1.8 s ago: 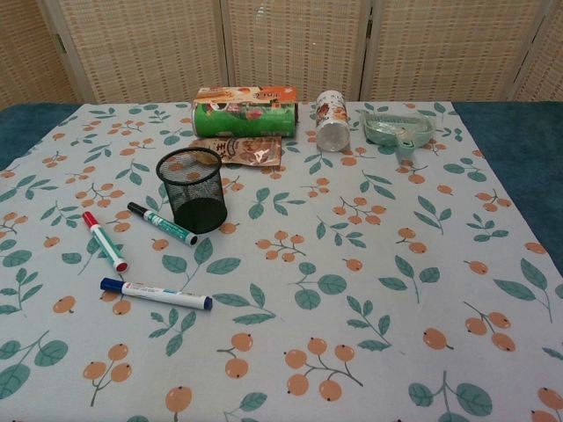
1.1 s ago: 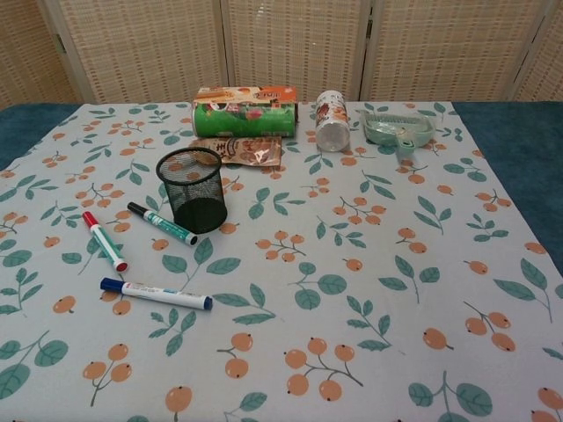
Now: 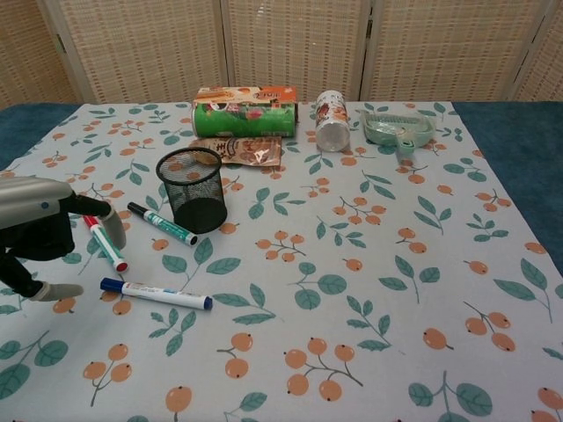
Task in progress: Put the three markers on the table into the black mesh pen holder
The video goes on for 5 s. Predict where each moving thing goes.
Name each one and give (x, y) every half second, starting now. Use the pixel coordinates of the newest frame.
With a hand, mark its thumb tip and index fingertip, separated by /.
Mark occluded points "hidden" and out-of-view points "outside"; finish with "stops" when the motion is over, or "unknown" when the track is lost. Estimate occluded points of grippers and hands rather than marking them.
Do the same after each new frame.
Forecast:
blue-capped white marker: (157, 294) (157, 294) (157, 294) (157, 294) (153, 294) (153, 269) (150, 127) (171, 78) (208, 87) (229, 112) (211, 114)
robot hand: (81, 290)/(121, 246) (115, 299)/(146, 265) (141, 305)/(164, 279) (151, 305)/(167, 284) (153, 304)/(159, 288) (152, 279)/(154, 261) (157, 144)/(150, 127) (179, 91)/(168, 82) (216, 99)/(206, 90) (237, 124)/(227, 113) (219, 126)/(209, 114)

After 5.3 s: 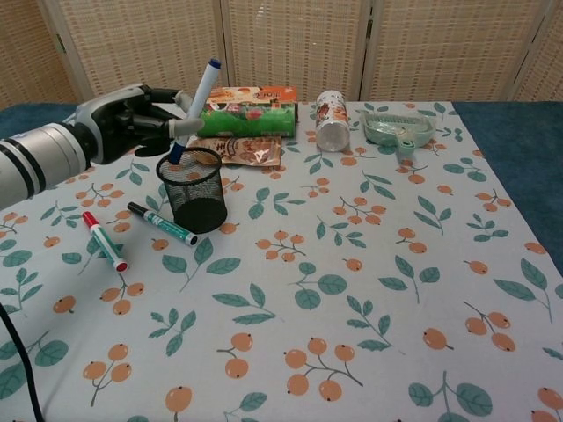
blue-capped white marker: (194, 112) (195, 124) (204, 137) (198, 180) stops
robot hand: (202, 124)/(194, 112) (203, 135)/(194, 122) (209, 134)/(201, 110) (165, 139)/(166, 70) (15, 191)/(53, 109) (11, 263)/(63, 214) (64, 265)/(120, 222) (106, 257)/(148, 232) (120, 259)/(144, 247) (110, 265)/(136, 252) (107, 266)/(119, 251)

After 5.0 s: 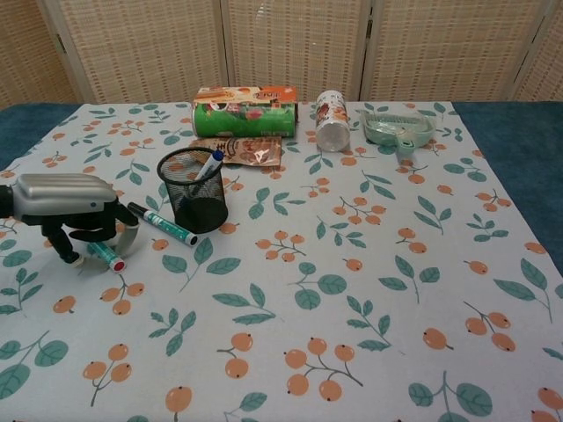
red-capped marker: (97, 246) (87, 233) (74, 155) (103, 75) (181, 81) (206, 114) (200, 126) (191, 152) (198, 181) stops
robot hand: (107, 266)/(119, 251) (102, 251)/(109, 237) (93, 154)/(91, 137) (117, 46)/(107, 32) (197, 45)/(188, 35) (222, 84)/(214, 76) (213, 98)/(204, 88) (190, 117)/(183, 95) (138, 131)/(142, 67) (16, 229)/(49, 170) (34, 254)/(77, 207)

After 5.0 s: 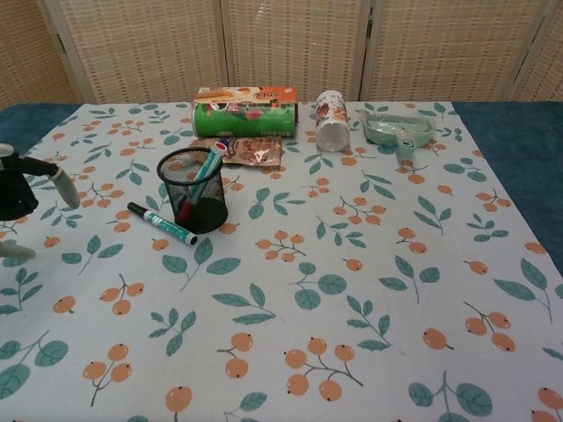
blue-capped white marker: (202, 174) (202, 174) (202, 174) (204, 174) (212, 175) stops
red-capped marker: (201, 182) (201, 182) (201, 182) (203, 182) (213, 183) stops
black-capped green marker: (162, 223) (162, 223) (162, 223) (162, 223) (162, 223) (162, 223) (160, 225) (156, 227) (146, 227) (135, 203) (97, 67)
black mesh pen holder: (194, 190) (194, 190) (194, 190) (196, 190) (204, 191) stops
robot hand: (34, 254)/(77, 207) (75, 236)/(107, 206) (115, 237)/(142, 216) (131, 235)/(168, 205) (143, 238)/(176, 211) (151, 236)/(176, 216) (152, 237)/(169, 220) (153, 238)/(165, 223) (151, 235)/(155, 221) (143, 214)/(145, 199) (104, 74)/(96, 59)

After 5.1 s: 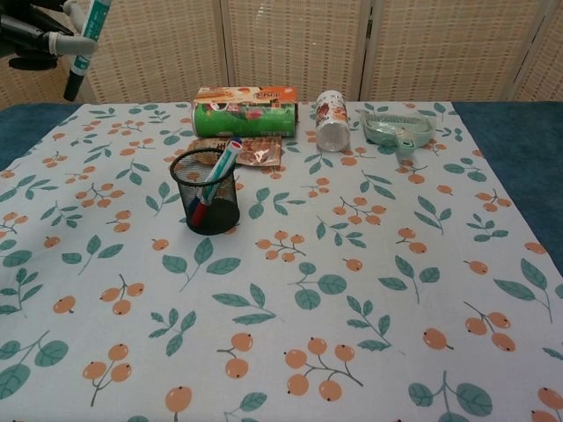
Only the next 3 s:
black-capped green marker: (89, 40) (177, 76) (220, 107) (223, 127) (194, 180) (196, 183) (198, 184)
robot hand: (96, 47)/(86, 31) (185, 76)/(176, 65) (230, 108)/(221, 96) (232, 128)/(223, 116) (208, 155)/(205, 94) outside outside

